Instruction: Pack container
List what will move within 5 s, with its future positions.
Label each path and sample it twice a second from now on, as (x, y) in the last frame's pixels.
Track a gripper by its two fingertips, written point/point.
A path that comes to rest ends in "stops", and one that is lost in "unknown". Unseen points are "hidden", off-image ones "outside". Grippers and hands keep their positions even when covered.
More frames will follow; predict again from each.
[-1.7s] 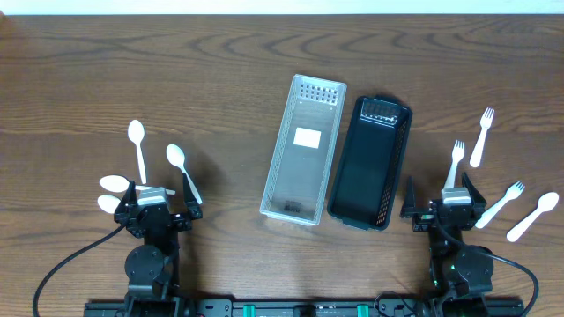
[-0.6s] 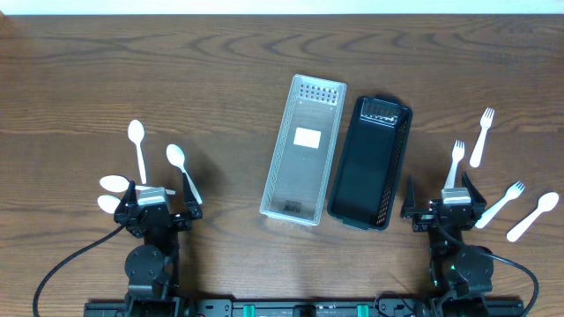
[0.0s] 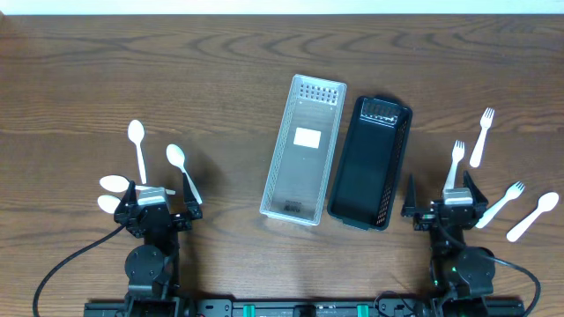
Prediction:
clear plastic basket: (304, 150) (304, 150) (304, 150) (304, 150) (302, 150) (294, 150) stops
black plastic basket: (370, 162) (370, 162) (370, 162) (370, 162) (368, 161) (356, 157) stops
robot's left gripper: (134, 182)/(183, 176) (136, 184)/(182, 175) (124, 143)/(175, 131) (129, 128)/(180, 121) stops
robot's right gripper: (413, 175)/(464, 173) (417, 170)/(468, 170) (424, 146)/(475, 148) (437, 122)/(463, 124) (425, 146)/(434, 148) (383, 138)/(393, 138) (393, 140)/(414, 143) (453, 129)/(488, 142) (440, 148)/(476, 160) (431, 149)/(466, 161) (433, 147)/(461, 156)

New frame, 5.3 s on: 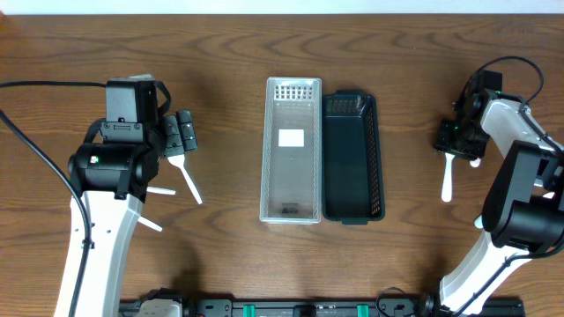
white plastic fork: (449, 171) (444, 170) (435, 158) (389, 136) (352, 163) stops
white plastic fork: (482, 137) (482, 137) (482, 137) (482, 137) (482, 137) (482, 137) (482, 137) (482, 137) (473, 126) (458, 107) (390, 107)
robot's right gripper: (439, 149)/(456, 155) (443, 150)/(452, 153) (437, 147)/(446, 149) (367, 104)/(377, 104) (337, 133)/(363, 132) (474, 64)/(508, 80) (478, 115)/(510, 132) (472, 129)/(496, 141) (483, 136)/(484, 137) (474, 125)/(475, 126) (371, 106)/(373, 106)

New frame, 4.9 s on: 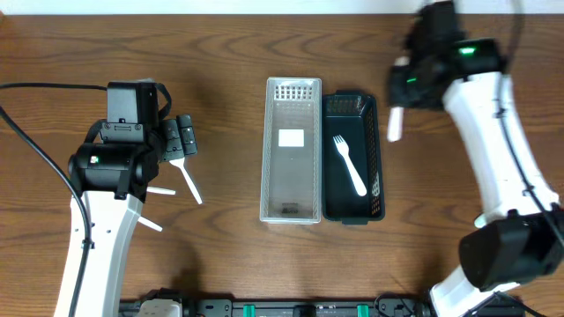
white plastic fork: (398, 99) (356, 142) (330, 167) stops
pale mint plastic fork: (500, 204) hidden (500, 204) (500, 204) (500, 204) (500, 204) (498, 203) (494, 200) (491, 197) (479, 175) (389, 145)
robot's right gripper: (391, 98)/(393, 98) (340, 148)/(355, 148) (440, 101)/(469, 117) (499, 154)/(527, 182) (498, 169)/(526, 195) (493, 169)/(522, 194) (490, 170)/(517, 193) (495, 178)/(509, 190) (498, 180)/(506, 187) (490, 168)/(494, 171) (385, 104)/(390, 104)

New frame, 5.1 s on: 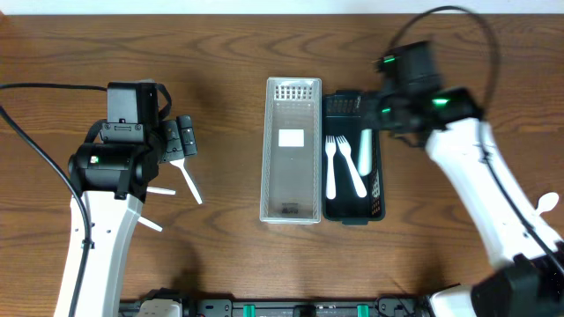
pale mint plastic fork: (368, 139) (340, 160) stops
wide-handled white spoon: (533, 217) (533, 217) (533, 217) (533, 217) (533, 217) (533, 217) (531, 216) (523, 207) (489, 169) (454, 132) (411, 144)
robot's right gripper: (362, 112)/(368, 112) (341, 125)/(360, 126) (512, 134)/(536, 163) (548, 181)/outside (531, 186)/(560, 220) (523, 189)/(551, 222) (530, 199)/(542, 213) (533, 204)/(537, 210) (527, 206)/(530, 210) (469, 134)/(471, 135) (352, 128)/(354, 128)

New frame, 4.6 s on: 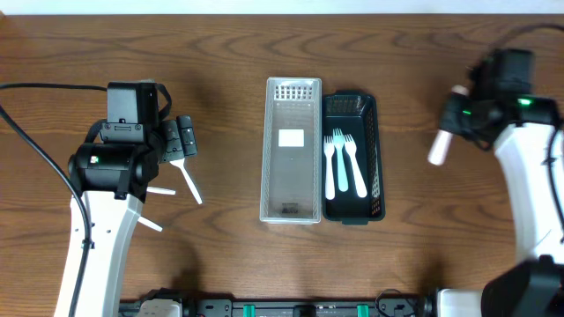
wide-handled white spoon: (448, 125) (402, 149) (357, 173) (338, 183) stops
thin white plastic spoon: (183, 173) (183, 173) (183, 173) (183, 173) (183, 173) (183, 173) (183, 173) (185, 173) (195, 166) (252, 140) (288, 164)
robot's left gripper: (131, 137)/(182, 130) (131, 137)/(182, 130) (131, 140)/(182, 133) (149, 155)/(190, 139) (172, 173)/(207, 155) (174, 171)/(208, 155) (175, 177)/(197, 168) (179, 176)/(188, 173) (182, 164)/(183, 164) (262, 132)/(263, 132) (276, 149)/(300, 156)
robot's right gripper: (445, 116)/(447, 117) (344, 136)/(347, 135) (328, 131)/(353, 130) (405, 95)/(437, 101) (435, 102)/(470, 109) (438, 103)/(473, 111) stops

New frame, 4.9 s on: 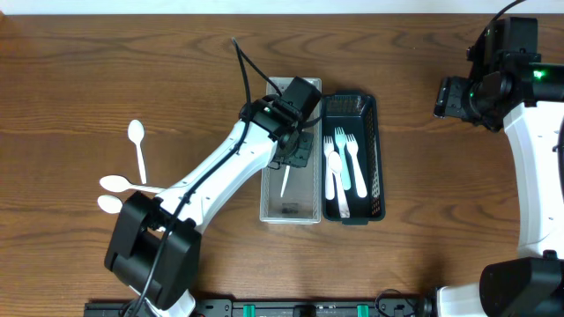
thin white plastic spoon: (138, 151) (138, 151) (138, 151) (138, 151) (138, 151) (138, 151) (139, 151) (140, 150) (142, 145) (173, 139) (249, 134)
robot's left gripper: (285, 152)/(298, 155) (164, 116)/(209, 106) (89, 146)/(129, 124) (103, 144)/(144, 136) (113, 140)/(151, 133) (119, 151)/(157, 144) (122, 158)/(158, 151) (135, 157)/(146, 154) (139, 152)/(140, 152) (158, 129)/(159, 128) (256, 115)/(257, 115)
robot's right gripper: (439, 103)/(474, 110) (442, 103)/(478, 110) (442, 107)/(478, 114) (442, 110)/(479, 116) (442, 111)/(478, 118) stops

